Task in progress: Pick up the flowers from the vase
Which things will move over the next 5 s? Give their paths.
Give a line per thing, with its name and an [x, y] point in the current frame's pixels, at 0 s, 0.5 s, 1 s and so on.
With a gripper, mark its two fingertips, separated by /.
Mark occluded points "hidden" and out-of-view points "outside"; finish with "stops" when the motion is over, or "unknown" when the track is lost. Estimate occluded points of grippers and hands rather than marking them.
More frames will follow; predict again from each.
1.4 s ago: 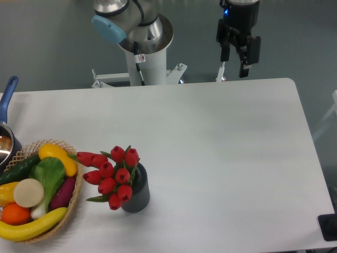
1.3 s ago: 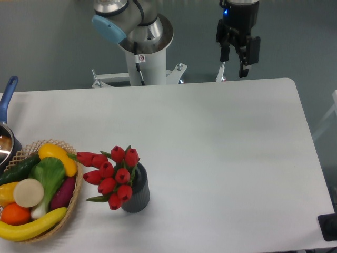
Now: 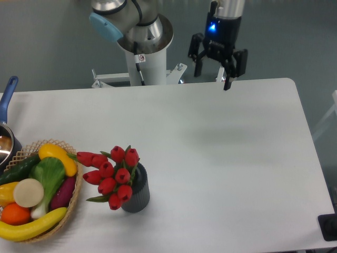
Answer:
red tulip bouquet: [112, 177] [112, 177] [112, 177] [112, 177] [112, 177] [111, 177] [109, 177] [108, 177] [110, 175] [110, 158] [110, 141]
gripper: [225, 88]/[198, 75] [201, 104]/[171, 92] [170, 139]/[145, 121] [152, 160]/[128, 138] [143, 175]/[118, 151] [140, 182]/[116, 158] [130, 186]/[109, 161] [120, 179]/[113, 172] [122, 178]/[117, 173] [126, 171]/[119, 165] [123, 151]/[115, 145]

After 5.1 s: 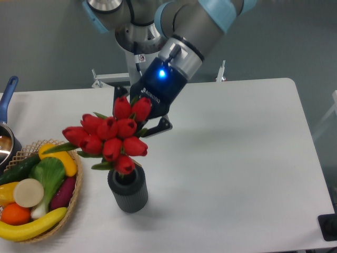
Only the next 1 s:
red tulip bouquet: [110, 137] [122, 120] [183, 119]
gripper: [121, 148]/[112, 141] [118, 131]/[109, 124] [194, 131]/[183, 125]

